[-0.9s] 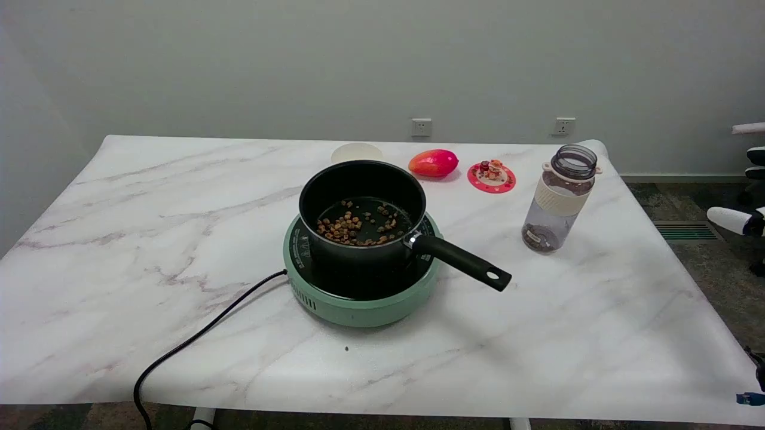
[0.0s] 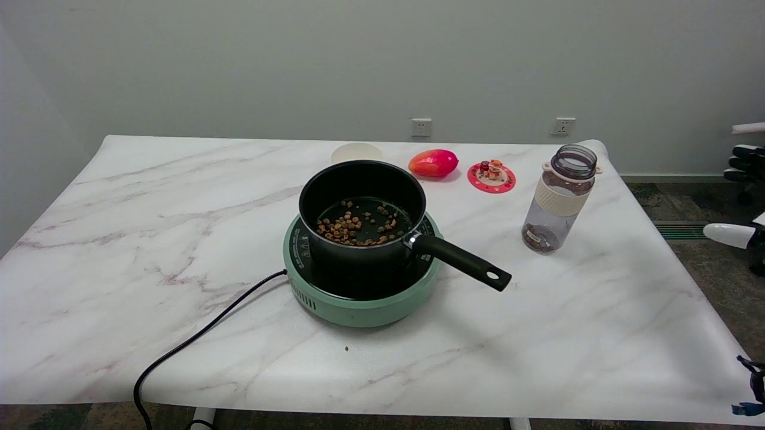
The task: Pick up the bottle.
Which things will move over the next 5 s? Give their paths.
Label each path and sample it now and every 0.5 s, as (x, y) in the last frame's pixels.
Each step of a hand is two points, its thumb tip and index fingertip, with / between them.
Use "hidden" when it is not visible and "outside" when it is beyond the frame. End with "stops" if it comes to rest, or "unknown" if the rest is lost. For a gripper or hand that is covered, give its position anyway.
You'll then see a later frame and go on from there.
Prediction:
five-fingered robot hand: (706, 231)/(735, 149) (683, 235)/(709, 148) (660, 239)/(683, 147) (631, 239)/(644, 150) (603, 239)/(609, 152) (582, 237)/(586, 150) (556, 231)/(568, 147) (535, 222)/(557, 148) (533, 217)/(549, 153) (532, 211)/(543, 156) (531, 205)/(545, 156)

